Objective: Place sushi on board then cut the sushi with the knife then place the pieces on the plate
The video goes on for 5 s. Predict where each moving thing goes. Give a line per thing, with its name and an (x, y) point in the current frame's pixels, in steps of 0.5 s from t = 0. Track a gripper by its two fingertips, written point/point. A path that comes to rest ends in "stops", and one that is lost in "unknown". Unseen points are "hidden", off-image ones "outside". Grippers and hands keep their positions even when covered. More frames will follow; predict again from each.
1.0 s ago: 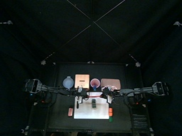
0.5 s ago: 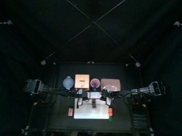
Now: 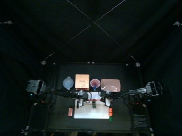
robot's left gripper: (89, 99)/(89, 101) (89, 99)/(89, 101) (90, 100)/(90, 102) (90, 100)/(90, 102) (90, 100)/(90, 102) (90, 99)/(90, 100) (90, 98)/(90, 100) (89, 102)/(89, 104) stops
robot's right gripper: (100, 101)/(101, 101) (101, 102)/(101, 101) (102, 103)/(102, 102) (102, 103)/(102, 102) (102, 102)/(102, 101) (101, 100)/(102, 99) (101, 99)/(101, 98) (102, 103)/(102, 103) (102, 104)/(102, 104) stops

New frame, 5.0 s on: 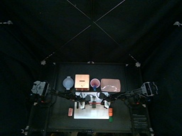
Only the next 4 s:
red knife: (95, 103) (95, 104) (95, 105) (95, 105) (95, 107) (95, 107) (95, 107) stops
dark green sushi piece: (94, 107) (94, 107) (94, 108) (94, 108) (94, 108) (94, 108) (94, 109) (93, 110) (93, 111)
robot's left gripper: (89, 104)/(89, 106) (89, 104)/(88, 106) (88, 105)/(88, 107) (89, 104)/(88, 106) (88, 107)/(88, 109) (88, 107)/(88, 109) (88, 107)/(88, 109) (88, 108)/(88, 110) (88, 110)/(87, 112)
robot's right gripper: (102, 105)/(102, 104) (102, 105)/(102, 105) (102, 107)/(102, 106) (102, 106)/(102, 106) (102, 108)/(103, 108) (103, 109)/(103, 108) (103, 109)/(103, 108) (102, 110)/(103, 109) (102, 112)/(102, 111)

